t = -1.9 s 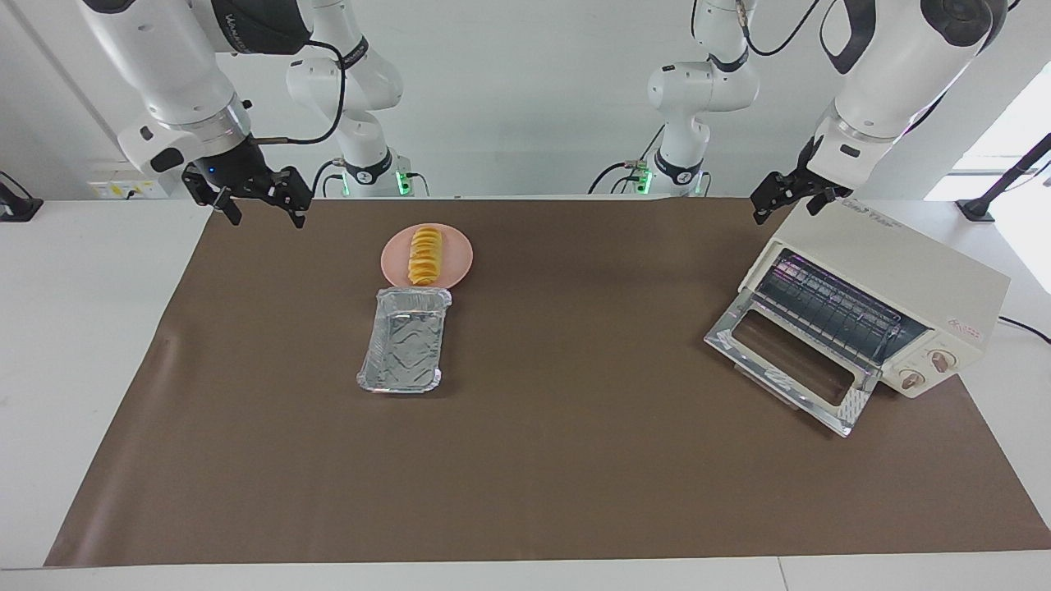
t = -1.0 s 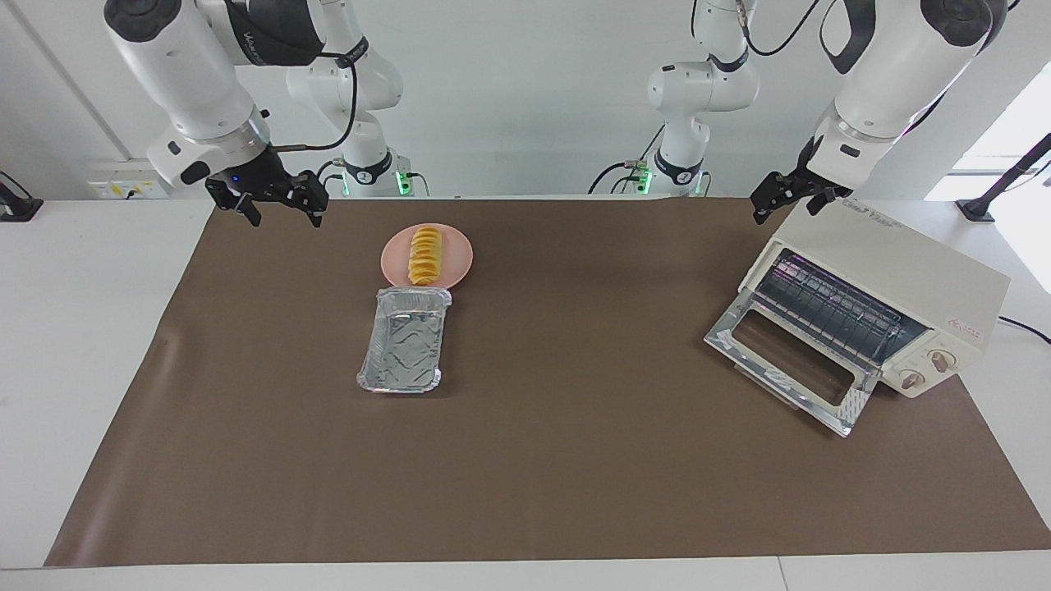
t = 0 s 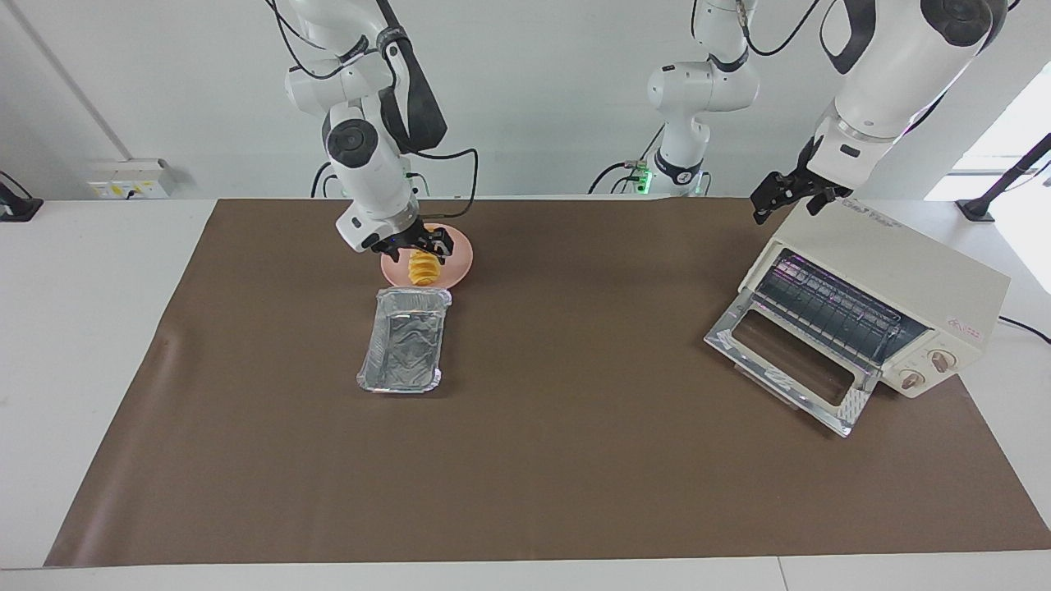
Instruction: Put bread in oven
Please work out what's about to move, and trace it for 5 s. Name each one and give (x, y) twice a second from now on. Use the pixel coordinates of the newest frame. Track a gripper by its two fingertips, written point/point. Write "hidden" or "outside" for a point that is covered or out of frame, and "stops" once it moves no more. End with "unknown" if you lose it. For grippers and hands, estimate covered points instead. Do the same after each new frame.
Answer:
yellow ridged bread: (425, 254) (425, 254) (425, 254) (428, 253) (416, 239) (368, 303) (388, 333) (417, 338) stops
robot's right gripper: (399, 260)/(440, 263) (405, 260)/(442, 264) (420, 262)/(432, 263) (427, 253)/(431, 253) (403, 246)/(406, 246) (361, 308)/(364, 308) (399, 341)/(402, 341) (416, 344)/(420, 344) (397, 343)/(427, 345) (341, 340)/(382, 343) (357, 332)/(388, 334)

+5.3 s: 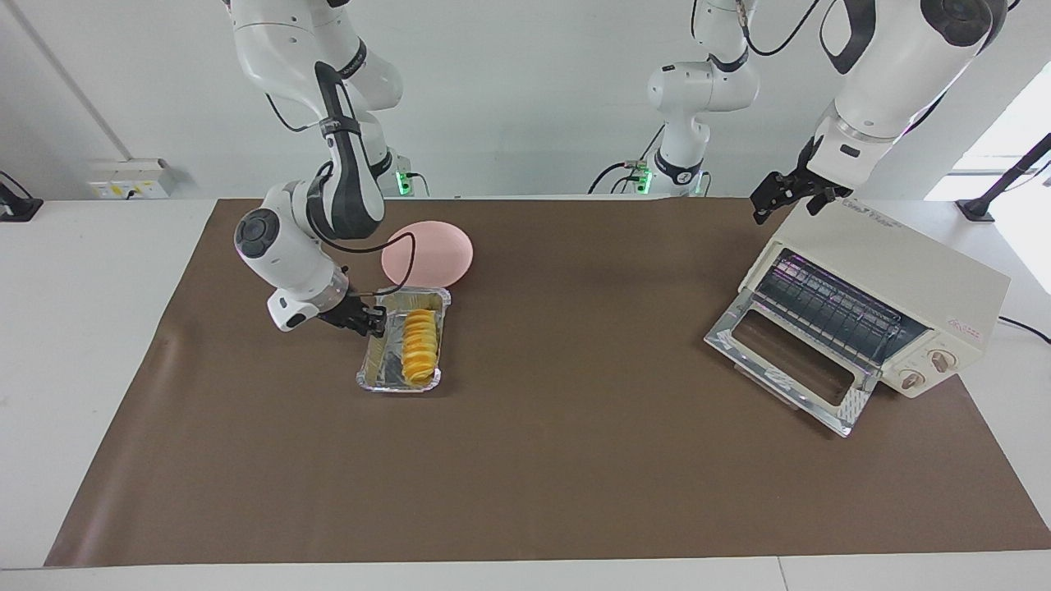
yellow ridged bread: (419, 345) (432, 358) (521, 355) (600, 375) (597, 375) (593, 376) (593, 376) (593, 376) (593, 376) (593, 376) (607, 373)
aluminium foil tray: (404, 340) (419, 350) (510, 347) (592, 368) (591, 370) (588, 371) (588, 371) (588, 371) (588, 371) (588, 371) (603, 368)
robot's left gripper: (762, 219)/(811, 211) (762, 219)/(811, 211) (762, 219)/(811, 211) (762, 219)/(811, 211) (762, 219)/(811, 211) (761, 220)/(810, 212) (694, 252)/(747, 253) (559, 327)/(609, 330) (530, 342)/(571, 341) (537, 352)/(561, 351) (548, 351)/(549, 351)
robot's right gripper: (368, 333)/(380, 333) (388, 339)/(389, 339) (506, 342)/(507, 342) (556, 359)/(557, 359) (553, 361)/(555, 361) (509, 360)/(548, 357) (370, 330)/(424, 322) (283, 274)/(340, 269) (266, 250)/(323, 248) (252, 246)/(309, 245) (240, 226)/(300, 226)

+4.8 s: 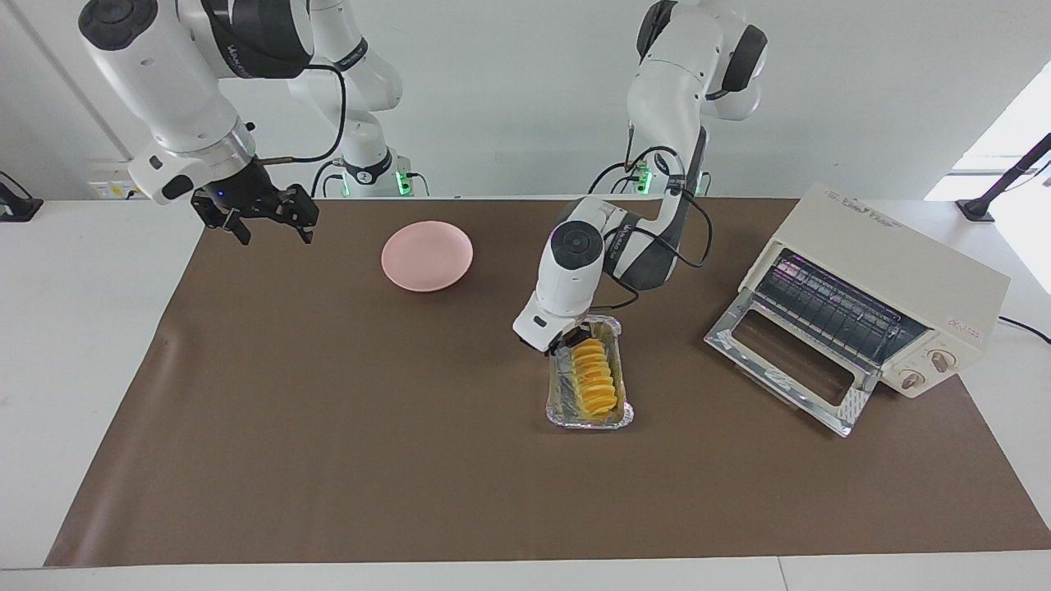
yellow ridged bread: (593, 376) (638, 367) (754, 346) (796, 334) (824, 307) stops
aluminium foil tray: (588, 371) (634, 362) (751, 341) (794, 331) (823, 309) stops
robot's left gripper: (548, 353)/(550, 353) (582, 343)/(583, 343) (717, 336)/(717, 335) (765, 334)/(766, 334) (782, 318)/(783, 318) (789, 312)/(789, 311) (793, 312)/(793, 312) (792, 313)/(792, 312) (789, 323)/(800, 305) (790, 335)/(818, 301) (789, 301)/(830, 274)
robot's right gripper: (244, 234)/(303, 233) (240, 224)/(299, 223) (236, 219)/(294, 222) stops

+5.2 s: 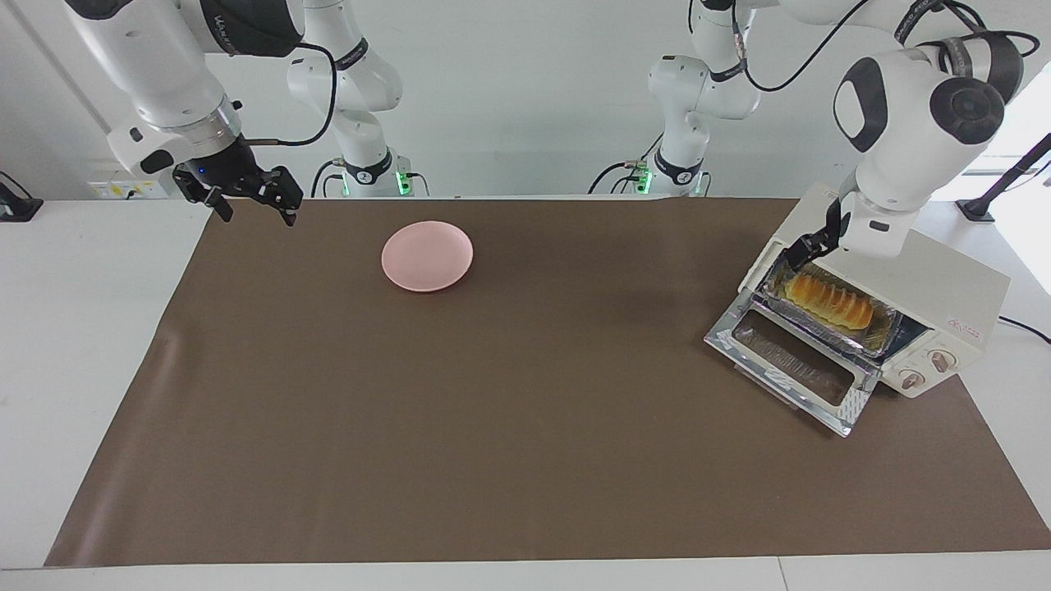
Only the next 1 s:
robot's left gripper: (797, 269)/(843, 249) (796, 234)/(845, 222) (771, 227)/(822, 221)

